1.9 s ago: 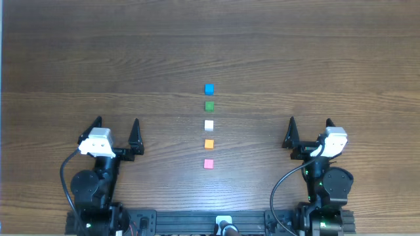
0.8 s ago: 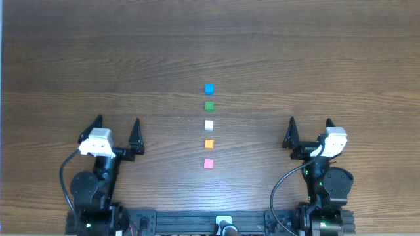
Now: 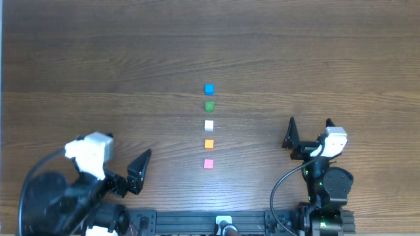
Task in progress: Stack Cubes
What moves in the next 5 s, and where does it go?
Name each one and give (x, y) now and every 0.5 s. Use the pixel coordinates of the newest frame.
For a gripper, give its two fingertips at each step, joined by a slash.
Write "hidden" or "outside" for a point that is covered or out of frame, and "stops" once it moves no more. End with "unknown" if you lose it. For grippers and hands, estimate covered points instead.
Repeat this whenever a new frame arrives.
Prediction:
robot's left gripper: (111, 135)/(147, 149) (157, 133)/(189, 149) (194, 162)/(224, 176) (189, 162)/(221, 165) (191, 163)/(222, 164) (193, 165)/(222, 164) (196, 164)/(217, 164) (197, 164)/(215, 164) (203, 164)/(209, 164) (203, 164)/(209, 164) (204, 141)/(211, 141)

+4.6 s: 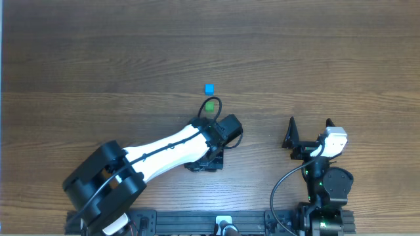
robot's left gripper: (200, 164)/(207, 165) (204, 134)/(211, 135) (202, 119)/(209, 120) (205, 120)/(211, 120) (205, 124)/(211, 124) (206, 122)/(212, 122) (205, 124)/(211, 123) (205, 124)/(211, 124) (203, 124)/(212, 124) (200, 125)/(212, 125) (199, 132)/(216, 132)

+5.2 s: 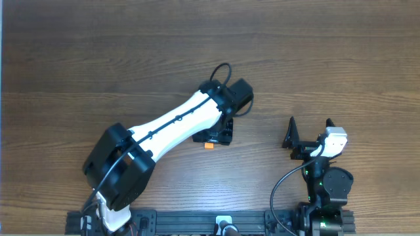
robot's left gripper: (202, 139)/(218, 140) (202, 148)/(217, 149) (200, 146)/(215, 147) (201, 145)/(213, 146) (204, 145)/(210, 145) (204, 141)/(211, 142) (202, 124)/(209, 124) stops

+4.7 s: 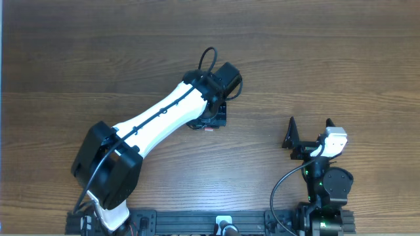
robot's left gripper: (204, 122)/(210, 122) (203, 121)/(210, 122) (204, 122)/(210, 122) (200, 122)/(213, 122) (190, 121)/(220, 120) (172, 88)/(206, 85) (124, 59)/(162, 48) (82, 61)/(123, 34) (31, 66)/(77, 44) (53, 104)/(97, 98) (87, 119)/(123, 118)

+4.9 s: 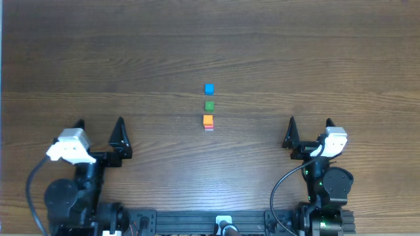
robot's left gripper: (80, 121)/(117, 118) (100, 117)/(135, 121) (108, 120)/(142, 124) stops
robot's right gripper: (293, 118)/(327, 119) (293, 118)/(327, 119) (293, 118)/(327, 119) (293, 118)/(327, 119) (293, 118)/(327, 119) (293, 118)/(327, 119) (277, 124)/(309, 116) (291, 96)/(333, 86) (215, 85)/(248, 74) (192, 102)/(222, 95) (194, 108)/(221, 103)

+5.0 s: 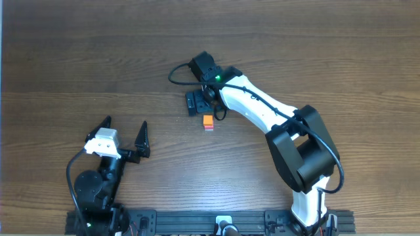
robot's right gripper: (194, 108)/(221, 103) (197, 105)/(225, 102) (197, 104)/(224, 102) (200, 106)/(224, 104) (205, 107)/(219, 106) (209, 106)/(215, 106) (210, 106)/(213, 106) (209, 101)/(213, 101) (212, 102)/(216, 102) (207, 116)/(211, 115) (206, 117)/(210, 117)

